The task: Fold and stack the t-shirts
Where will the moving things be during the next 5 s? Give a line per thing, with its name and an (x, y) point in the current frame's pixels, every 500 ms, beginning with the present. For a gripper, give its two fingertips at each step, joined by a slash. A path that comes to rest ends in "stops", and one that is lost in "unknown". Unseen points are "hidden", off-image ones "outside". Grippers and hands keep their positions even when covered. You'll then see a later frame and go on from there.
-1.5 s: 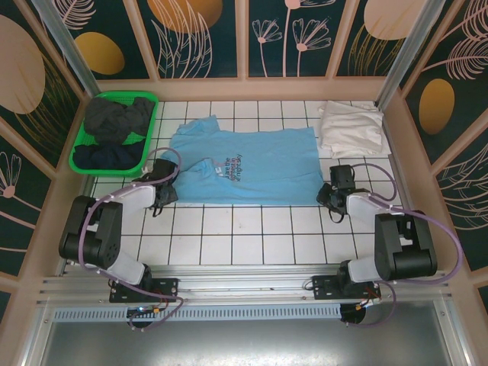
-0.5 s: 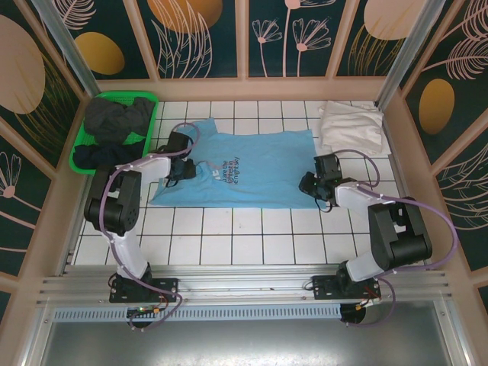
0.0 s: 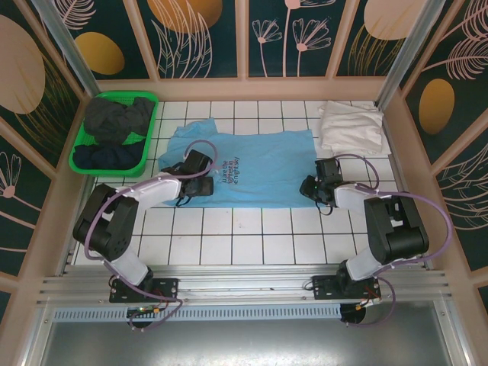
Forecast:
robot's left gripper: (191, 186)/(207, 186) (189, 173)/(201, 173) (181, 167)/(192, 167) (192, 171)/(197, 172) (194, 162)/(194, 162) (197, 155)/(208, 161) (168, 192)/(178, 190) (171, 196)/(176, 195) (178, 162)/(186, 160) (180, 178)/(188, 177) (185, 179)/(185, 179)
robot's right gripper: (304, 188)/(309, 191) (304, 187)/(309, 190) (304, 188)/(309, 190) (304, 188)/(309, 190) (304, 188)/(309, 190) (305, 189)/(310, 191) (306, 192)/(311, 194) (312, 196)/(316, 198) stops

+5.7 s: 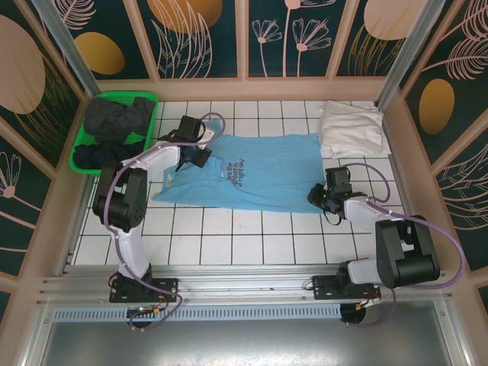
robot's left gripper: (201, 155)/(201, 155) (198, 153)/(198, 153) (193, 156)/(213, 162) (167, 190)/(186, 187) (169, 191)/(170, 190) (156, 195)/(171, 188) (164, 197)/(164, 197) (155, 200)/(166, 193) (167, 193)/(178, 188) (171, 194)/(171, 194) (162, 196)/(162, 195)
robot's right gripper: (312, 196)/(317, 198) (311, 196)/(316, 198) (311, 196)/(316, 198) (311, 197)/(315, 199) (315, 199)/(319, 202) (318, 199)/(322, 203) stops

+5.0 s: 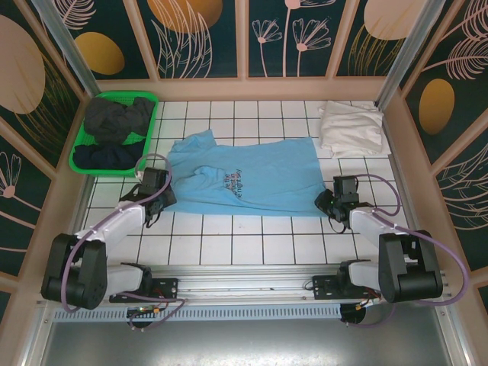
robot's left gripper: (162, 195)/(163, 195) (150, 197)/(162, 191) (186, 167)/(196, 166) (203, 172)/(203, 172) (204, 165)/(205, 165) (178, 156)/(196, 156) (162, 181)/(187, 177) (170, 211)/(172, 211) (157, 210)/(170, 205) (179, 176)/(195, 170) (171, 180)/(190, 174)
robot's right gripper: (320, 200)/(325, 204) (321, 200)/(326, 204) (321, 200)/(326, 204) (322, 200)/(327, 204) (322, 200)/(327, 204) (322, 200)/(327, 204) (323, 199)/(328, 203) (323, 199)/(328, 203) (324, 195)/(329, 198) (315, 188)/(319, 190) (325, 186)/(325, 186)

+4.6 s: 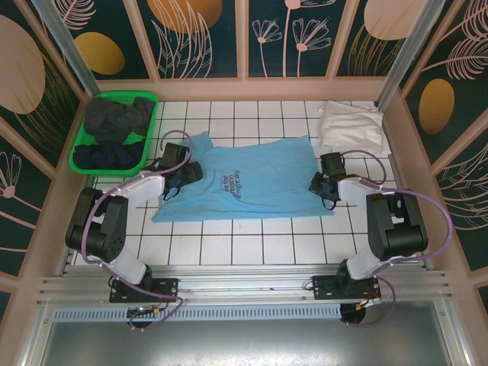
light blue t-shirt: (241, 180) (243, 180) (244, 179) (245, 178) (246, 178) (248, 179) (250, 181) (251, 181) stops
robot's left gripper: (179, 177)/(196, 171) (171, 181)/(190, 175) (168, 181)/(188, 175) (166, 175)/(186, 169) (190, 173)/(207, 169) (182, 166)/(194, 162) (195, 161)/(209, 160) (200, 162)/(200, 162) (188, 156)/(191, 156) (201, 166)/(210, 166) (203, 167)/(204, 167)
robot's right gripper: (318, 187)/(320, 189) (328, 186)/(328, 186) (334, 187)/(335, 187) (330, 178)/(336, 182) (314, 199)/(321, 203) (316, 198)/(327, 206) (317, 198)/(329, 206) (321, 198)/(332, 206) (321, 198)/(334, 207) stops

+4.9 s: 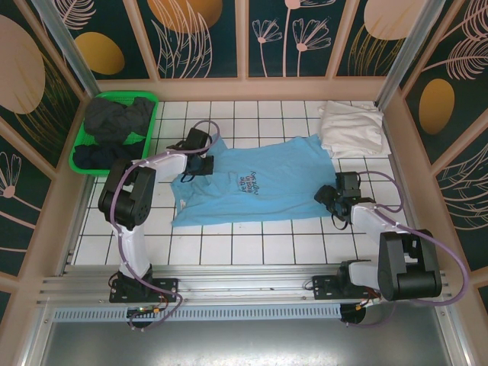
light blue t-shirt: (254, 182) (256, 181) (258, 181) (256, 181) (239, 183) (239, 184) (239, 184) (239, 184) (239, 183) (239, 182) (239, 190)
robot's left gripper: (205, 168)/(205, 168) (196, 159)/(197, 159) (184, 162)/(202, 161) (192, 200)/(207, 197) (168, 201)/(185, 195) (168, 153)/(188, 146) (179, 141)/(195, 138) (183, 143)/(187, 143) (185, 134)/(185, 134) (179, 144)/(180, 144) (186, 176)/(186, 176)
robot's right gripper: (322, 196)/(336, 207) (322, 195)/(338, 208) (324, 185)/(340, 197) (327, 183)/(337, 190) (328, 176)/(341, 186) (299, 137)/(313, 142) (293, 134)/(306, 136) (297, 137)/(303, 138) (303, 141)/(303, 141) (309, 144)/(309, 144) (317, 163)/(317, 163)

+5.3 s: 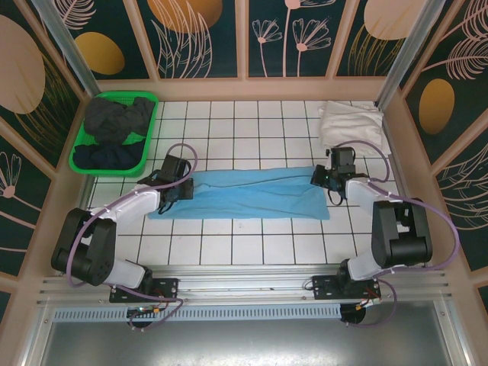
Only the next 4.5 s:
robot's left gripper: (184, 188)/(184, 188) (185, 190)/(185, 190) (179, 192)/(190, 192) (171, 195)/(186, 193) (190, 184)/(200, 183) (200, 204)/(201, 204) (198, 197)/(209, 196) (205, 197)/(216, 196) (199, 198)/(215, 196) (184, 202)/(195, 200)
robot's right gripper: (317, 175)/(317, 175) (319, 178)/(319, 178) (318, 174)/(326, 177) (310, 183)/(315, 185) (311, 182)/(317, 184) (312, 182)/(317, 184) (313, 181)/(319, 183) (313, 181)/(318, 183) (309, 180)/(314, 182) (304, 178)/(309, 180)

